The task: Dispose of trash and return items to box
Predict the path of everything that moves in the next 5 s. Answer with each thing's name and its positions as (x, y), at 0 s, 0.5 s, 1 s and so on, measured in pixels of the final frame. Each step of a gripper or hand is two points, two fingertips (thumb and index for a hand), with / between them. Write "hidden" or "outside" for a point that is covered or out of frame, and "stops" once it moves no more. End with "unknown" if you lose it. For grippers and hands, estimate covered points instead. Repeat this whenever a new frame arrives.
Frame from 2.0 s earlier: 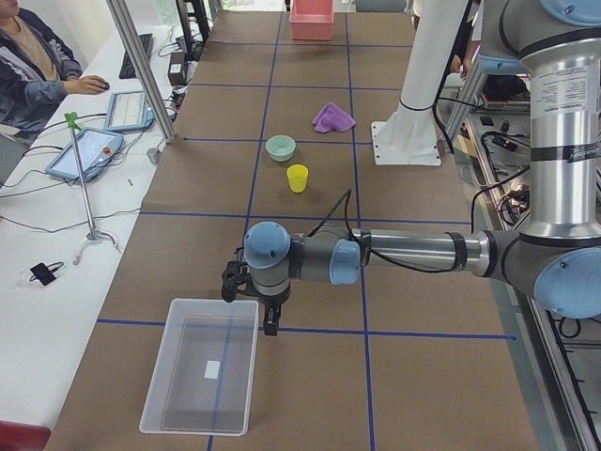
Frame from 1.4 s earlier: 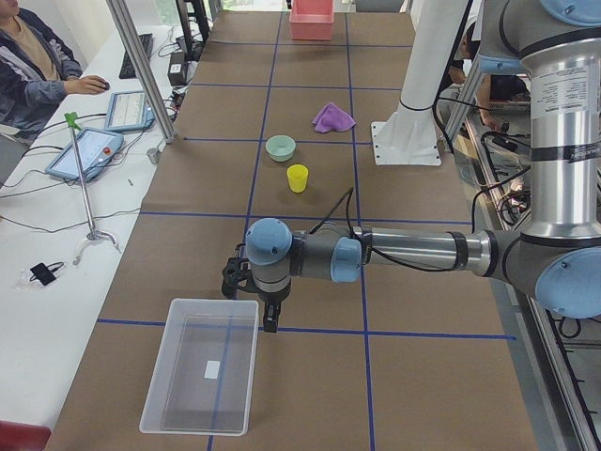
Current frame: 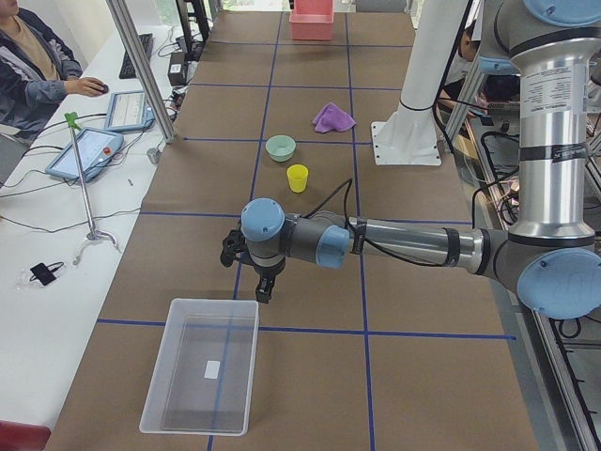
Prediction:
yellow cup: (298, 178) (298, 178) (298, 178) (298, 178) (297, 177) (288, 175) (279, 172) (258, 185) (226, 212) (197, 237) (181, 254)
hand on the left: (95, 79)/(105, 85) (95, 79)/(105, 85) (95, 79)/(105, 85) (95, 79)/(105, 85) (95, 79)/(105, 85) (95, 79)/(105, 85) (95, 79)/(105, 85) (95, 79)/(105, 85) (95, 79)/(105, 84) (93, 78)/(102, 84) (48, 45)/(55, 41)
robot's left gripper: (269, 278)/(278, 249) (278, 209)/(279, 185) (300, 177)/(299, 158) (302, 168)/(302, 151) (297, 173)/(298, 157) (299, 174)/(300, 162) (286, 161)/(286, 160) (261, 171)/(261, 171) (225, 202)/(225, 202) (198, 224)/(199, 224) (183, 239)/(184, 239)
robot's right gripper: (294, 14)/(293, 6) (295, 19)/(294, 12) (295, 20)/(294, 13) (295, 21)/(294, 14) (295, 22)/(294, 15) (295, 23)/(293, 16) (291, 38)/(291, 30) (295, 69)/(297, 62) (310, 93)/(314, 85) (326, 109)/(330, 99) (330, 112)/(332, 104)

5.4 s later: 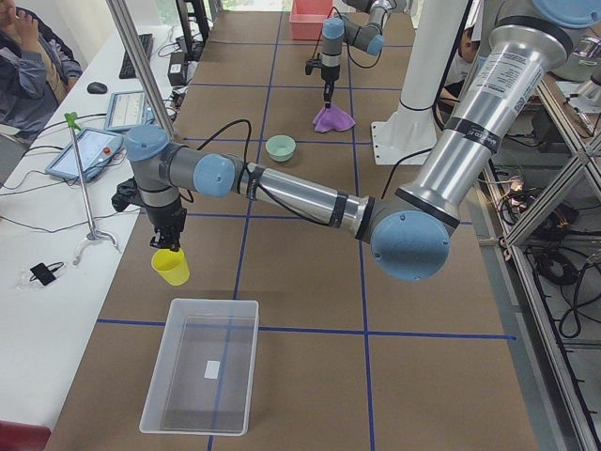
yellow cup: (171, 266) (173, 309) (179, 326) (189, 324) (199, 323) stops
purple cloth: (333, 118) (324, 95) (318, 72) (314, 49) (311, 26) (310, 15) (310, 7) (311, 2) (314, 7) (317, 11) (318, 14)
hand on the left: (16, 21)/(21, 11) (47, 55)/(55, 55) (61, 72)/(70, 76) (62, 79)/(71, 81) (64, 85)/(72, 87) outside outside outside outside outside (61, 92)/(68, 95)
robot's left gripper: (174, 255)/(174, 254) (168, 292)/(169, 291) (186, 316)/(187, 315) (200, 314)/(200, 313) (200, 315)/(203, 308) (180, 327)/(195, 299) (183, 276)/(195, 249) (200, 241)/(208, 216) (237, 189)/(238, 169) (261, 164)/(260, 147) (278, 167)/(278, 152)
robot's right gripper: (327, 109)/(328, 107) (321, 93)/(321, 92) (313, 52)/(313, 52) (310, 30)/(310, 30) (307, 11)/(307, 11) (307, 1)/(307, 1) outside outside outside outside outside

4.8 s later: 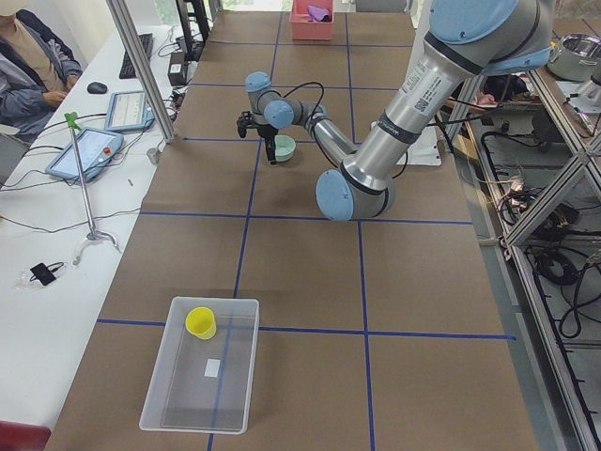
mint green bowl: (281, 148) (281, 148) (281, 149) (272, 136) (256, 170) (235, 232) (215, 294) (209, 342) (215, 367) (216, 373) (216, 373)
robot's left gripper: (273, 165)/(273, 149) (280, 170)/(281, 155) (282, 165)/(282, 158) (278, 152)/(278, 151) (255, 150)/(255, 150) (219, 209)/(219, 208) (191, 313)/(192, 312) (206, 383)/(206, 382) (213, 393)/(214, 392) (214, 389)/(214, 388) (202, 392)/(208, 367)
robot's right gripper: outside outside outside outside outside (295, 5)/outside stops

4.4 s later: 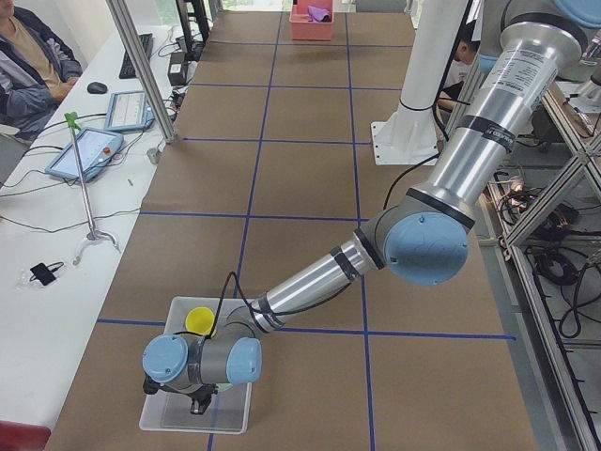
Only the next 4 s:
robot's left gripper: (214, 390)/(214, 389) (208, 393)/(212, 376) (174, 362)/(184, 325) (207, 311)/(218, 277) (249, 298)/(256, 266) (270, 298)/(276, 265) (271, 300)/(277, 267) (269, 298)/(275, 266) (266, 300)/(272, 268)
robot's right gripper: (296, 7)/outside (296, 7)/(296, 0) (297, 7)/outside (301, 7)/outside (305, 8)/(306, 1) stops

